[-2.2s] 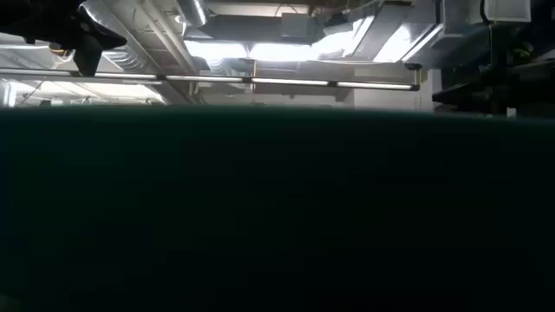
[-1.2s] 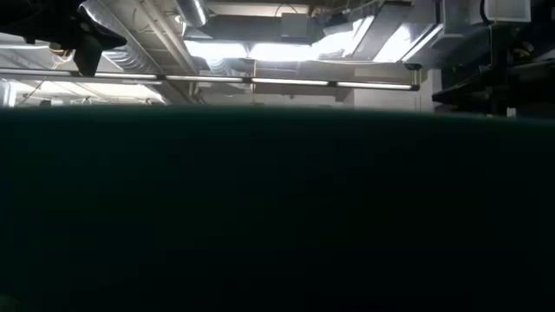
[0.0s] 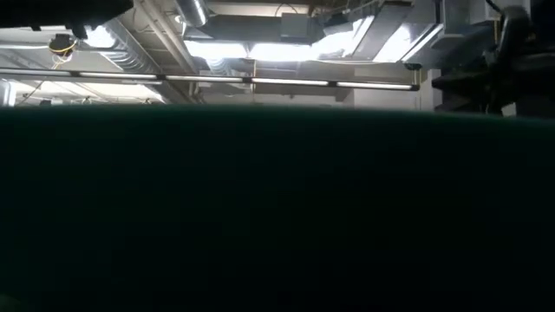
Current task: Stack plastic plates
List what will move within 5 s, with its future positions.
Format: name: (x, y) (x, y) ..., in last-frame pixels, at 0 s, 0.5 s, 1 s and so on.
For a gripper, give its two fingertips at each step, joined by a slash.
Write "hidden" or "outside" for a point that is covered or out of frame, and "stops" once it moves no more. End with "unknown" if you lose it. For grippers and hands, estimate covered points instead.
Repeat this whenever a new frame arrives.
dark green plate: (295, 217) (292, 215) (289, 213) (287, 212) (286, 211) (286, 211) (286, 205) (288, 199) (291, 199) (292, 190) (288, 166)
robot's left gripper: (132, 2)/(132, 2) (164, 33)/(164, 33) (186, 53)/(186, 52) (186, 38)/(185, 36) (177, 9)/outside (178, 35)/(166, 18) (184, 26)/(171, 8) (179, 19)/outside stops
robot's right gripper: (429, 78)/(429, 78) (423, 57)/(422, 57) (376, 71)/(376, 71) (318, 63)/(319, 69) (378, 94)/(375, 110) (392, 156)/(396, 162) (382, 166)/(388, 174) (385, 187)/(391, 192) (382, 207)/(389, 209) (377, 190)/(382, 194) (375, 195)/(375, 195)

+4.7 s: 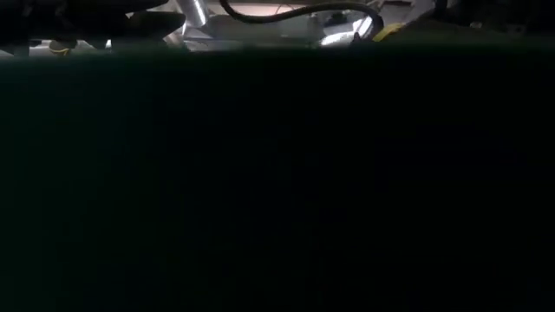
dark green plate: (290, 180) (286, 156) (366, 156) (352, 119) (342, 139) (342, 163) (344, 184) stops
robot's left gripper: (180, 18)/outside (180, 19)/(166, 0) (183, 19)/(170, 2) (183, 17)/outside (183, 17)/outside (183, 18)/outside (186, 20)/(174, 4) stops
robot's right gripper: (376, 192)/(379, 194) (375, 189)/(375, 189) (370, 107)/(370, 107) (357, 77)/(357, 77) (355, 108)/(355, 108) (362, 143)/(362, 144) (363, 151)/(367, 152) (364, 109)/(366, 113) (428, 56)/(418, 74) outside outside

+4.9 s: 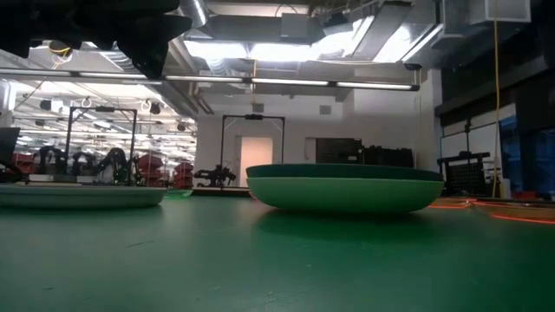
pink plate: hidden hidden hidden hidden (472, 132) (355, 125) (339, 152) (341, 169) hidden hidden hidden
robot's left gripper: (188, 22)/(176, 6) (188, 22)/(176, 6) (188, 22)/(176, 6) (188, 22)/(176, 6) (188, 22)/(176, 6) (188, 22)/(176, 6) (188, 22)/(176, 6) (188, 22)/(176, 5) (194, 41)/(186, 29) (169, 115)/(166, 111) (140, 180)/(137, 181)
robot's right gripper: outside outside outside outside (450, 106)/(449, 106) (350, 106)/(350, 106) (356, 142)/(356, 142) (354, 157)/(354, 158) (350, 150)/(355, 154) (324, 90)/(328, 95) (319, 63)/(320, 71)

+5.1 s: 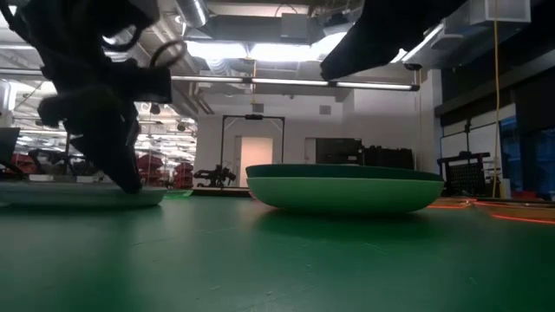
pale grey-green plate: (78, 195) (102, 196) (130, 169) (150, 134) (165, 114) (174, 111) (192, 110) (251, 103) (318, 112) (341, 149) (348, 166)
robot's left gripper: (137, 189)/(134, 191) (131, 204)/(129, 206) (113, 174)/(113, 175) (130, 109)/(129, 109) (136, 96)/(136, 96) (141, 91)/(141, 91) (154, 87)/(150, 87) (146, 54)/(129, 45) outside (98, 27)/(84, 22) (113, 46)/(104, 39)
robot's right gripper: (318, 63)/(320, 70) (316, 59)/(317, 67) (310, 49)/(311, 57) (269, 67)/(265, 59) (211, 63)/(209, 53) (216, 84)/(214, 81) (219, 92)/(219, 91) (259, 94)/(259, 94) (330, 93)/(330, 93) (352, 139)/(352, 139) (351, 162)/(351, 162)

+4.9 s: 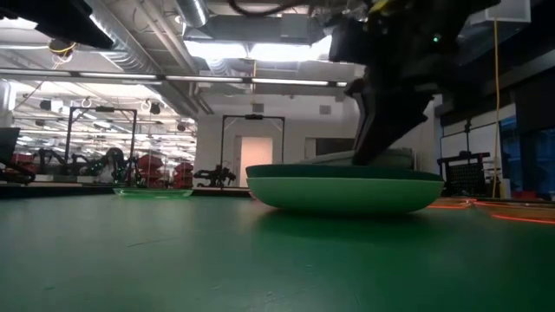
translucent orange plate: (523, 212) (523, 212) (523, 212) (523, 212) (523, 212) (514, 211) (505, 205) (478, 176) (386, 138) (350, 161) hidden
robot's left gripper: (111, 45)/(100, 38) (121, 40)/(111, 32) (121, 31)/(110, 22) (123, 31)/(113, 22) (140, 39)/(134, 32) (139, 42)/(132, 35) (139, 42)/(132, 35) (139, 41)/(132, 34) (140, 38)/(133, 31) (138, 38)/(131, 29) (137, 25)/(127, 13)
robot's right gripper: (350, 156)/(350, 156) (334, 157)/(332, 156) (393, 97)/(383, 101) (516, 167)/(509, 166) (508, 201)/(507, 196) (511, 216)/(510, 212) (503, 211)/(503, 211) (474, 144)/(474, 144) (376, 108)/(376, 108) (344, 162)/(344, 162) (339, 160)/(339, 156)

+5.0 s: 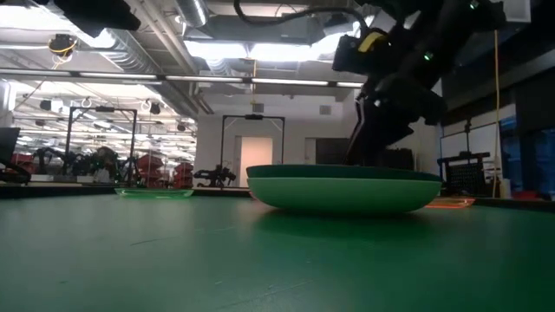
translucent orange plate: (438, 202) (438, 202) (438, 202) (438, 202) (438, 202) (438, 202) (435, 201) (407, 178) (374, 146) (356, 141) (352, 159)
robot's right gripper: (339, 160)/(339, 156) (358, 113)/(357, 111) (400, 115)/(399, 109) (430, 151)/(429, 144) (428, 191)/(429, 185) (419, 204)/(420, 198) (418, 201)/(418, 201) (405, 175)/(405, 174) (370, 123)/(370, 123) (368, 119)/(368, 119) (362, 140)/(359, 138)

